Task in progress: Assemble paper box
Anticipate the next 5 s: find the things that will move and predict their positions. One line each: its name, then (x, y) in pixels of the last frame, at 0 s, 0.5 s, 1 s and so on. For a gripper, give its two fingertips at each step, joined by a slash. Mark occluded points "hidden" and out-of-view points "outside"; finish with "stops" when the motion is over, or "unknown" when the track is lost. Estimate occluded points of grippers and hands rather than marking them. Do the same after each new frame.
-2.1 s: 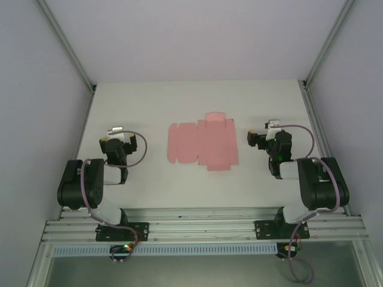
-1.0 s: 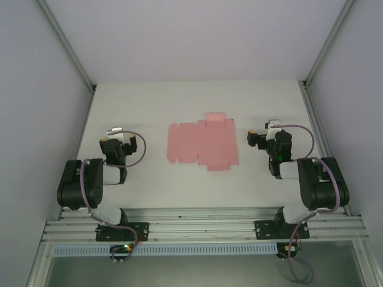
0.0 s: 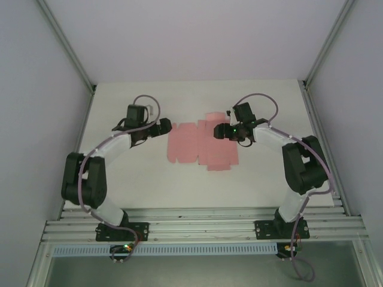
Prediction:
pink paper box: (205, 142) (205, 141) (206, 140) (206, 138) (207, 131) (214, 114) (218, 110) (218, 110) (216, 108) (208, 126) (204, 139)
robot's left gripper: (152, 129)/(169, 124) (167, 140)/(183, 134) (175, 141)/(188, 134) (180, 133)/(183, 132) (183, 124)/(183, 124) (190, 114)/(190, 114) (189, 115)/(189, 115) (189, 115)/(189, 116) (186, 112)/(186, 113) (145, 128)/(167, 129) (147, 132)/(168, 133)
robot's right gripper: (217, 132)/(230, 133) (221, 138)/(232, 140) (221, 138)/(232, 139) (221, 137)/(232, 139) (239, 132)/(251, 136) (250, 126)/(263, 127) (250, 122)/(257, 119) (247, 116)/(250, 114) (246, 117)/(246, 117) (233, 135)/(233, 135) (230, 129)/(230, 129)

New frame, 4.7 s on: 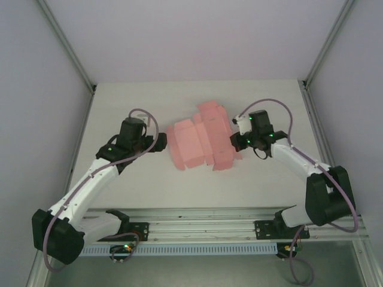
pink paper box: (204, 138) (205, 139) (208, 144) (206, 146) (205, 147) (204, 148) (203, 144) (202, 142) (202, 142) (203, 143) (203, 147)
robot's left gripper: (140, 135)/(162, 135) (150, 129)/(171, 129) (156, 119)/(175, 117) (168, 119)/(187, 122) (174, 118)/(193, 120) (174, 122)/(192, 123) (147, 137)/(166, 134) (154, 134)/(171, 130) (164, 130)/(179, 128) (171, 128)/(185, 127) (175, 130)/(190, 132)
robot's right gripper: (232, 137)/(232, 137) (227, 122)/(227, 122) (218, 123)/(218, 123) (216, 124)/(216, 124) (218, 127)/(218, 127) (218, 129)/(218, 129) (223, 127)/(223, 127) (222, 126)/(222, 126) (223, 126)/(223, 126) (225, 126)/(225, 126) (226, 126)/(226, 126)

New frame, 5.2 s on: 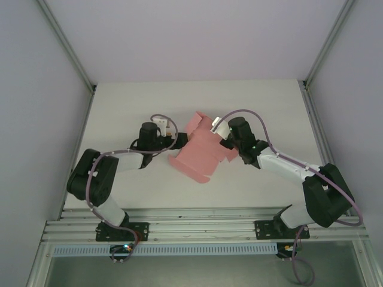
pink paper box: (203, 148) (209, 143) (209, 144) (207, 140) (205, 138) (206, 137) (206, 135) (204, 147) (205, 148) (207, 147) (208, 148)
robot's left gripper: (172, 132)/(187, 133) (154, 128)/(172, 129) (161, 131)/(176, 132) (179, 138)/(188, 140) (184, 132)/(184, 132) (188, 131)/(188, 131) (191, 131)/(191, 132) (170, 130)/(178, 131) (172, 129)/(180, 130) (185, 128)/(189, 131) (189, 131)/(193, 134)
robot's right gripper: (225, 127)/(225, 127) (222, 123)/(222, 123) (216, 127)/(216, 127) (223, 118)/(223, 118) (226, 121)/(226, 121) (232, 119)/(232, 119) (235, 116)/(235, 116) (227, 127)/(227, 127) (221, 127)/(221, 127) stops

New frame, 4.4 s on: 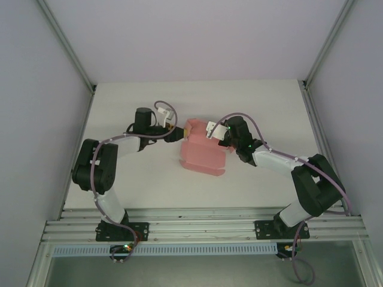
pink paper box: (206, 146) (208, 148) (210, 149) (211, 149) (213, 150) (214, 151) (215, 152) (215, 152) (214, 153) (213, 154) (213, 157)
robot's left gripper: (183, 128)/(188, 130) (189, 131)/(193, 133) (188, 131)/(191, 134) (191, 134)/(194, 135) (194, 140)/(197, 142) (190, 140)/(195, 143) (193, 138)/(197, 141) (198, 136)/(202, 140) (198, 136)/(198, 136) (199, 136)/(199, 136) (202, 137)/(202, 137)
robot's right gripper: (221, 125)/(221, 125) (220, 126)/(220, 126) (220, 127)/(220, 127) (219, 127)/(219, 127) (218, 130)/(218, 130) (218, 133)/(218, 133) (218, 133)/(218, 133) (220, 133)/(220, 133) (221, 134)/(221, 133) (219, 133)/(231, 120) (210, 125)/(220, 119)

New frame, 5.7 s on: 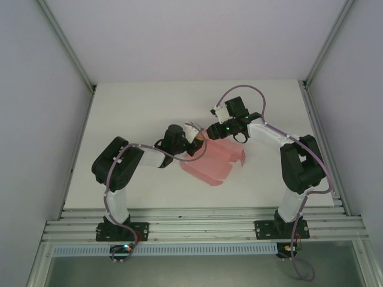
pink paper box: (213, 157) (210, 156) (214, 157) (215, 155) (212, 151) (209, 147) (207, 146) (205, 146) (203, 146) (203, 148) (206, 149)
robot's left gripper: (202, 136)/(205, 138) (204, 133)/(204, 133) (205, 132)/(205, 133) (198, 135)/(205, 139) (200, 131)/(202, 132) (193, 124)/(193, 124) (189, 127)/(189, 127) (188, 128)/(188, 128) (185, 125)/(185, 125) (186, 127)/(186, 127) (191, 128)/(191, 128)
robot's right gripper: (209, 132)/(216, 129) (209, 131)/(215, 129) (213, 132)/(219, 131) (212, 137)/(219, 135) (215, 137)/(226, 135) (231, 129)/(252, 125) (236, 129)/(257, 127) (230, 132)/(250, 128) (234, 138)/(254, 133) (227, 133)/(245, 127) (217, 136)/(236, 129)

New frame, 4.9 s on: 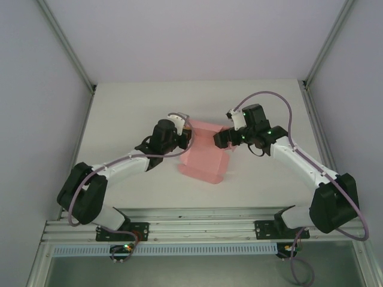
pink paper box: (206, 149) (204, 148) (202, 147) (200, 146) (198, 148) (197, 149) (198, 149) (208, 142) (212, 141) (209, 143) (193, 149)
robot's left gripper: (191, 128)/(191, 128) (185, 126)/(185, 126) (180, 125)/(180, 125) (182, 127)/(182, 127) (181, 126)/(182, 126) (180, 129)/(180, 129) (181, 129)/(182, 129) (183, 127)/(184, 127) (184, 126)/(184, 126) (185, 127)/(186, 127) (180, 126)/(181, 126)
robot's right gripper: (217, 136)/(235, 130) (230, 138)/(251, 131) (238, 142)/(258, 137) (227, 136)/(245, 129) (216, 138)/(232, 129) (224, 137)/(236, 130) (214, 136)/(221, 130) (222, 119)/(223, 119) (225, 116)/(226, 116) (221, 123)/(232, 121) (223, 120)/(243, 115)

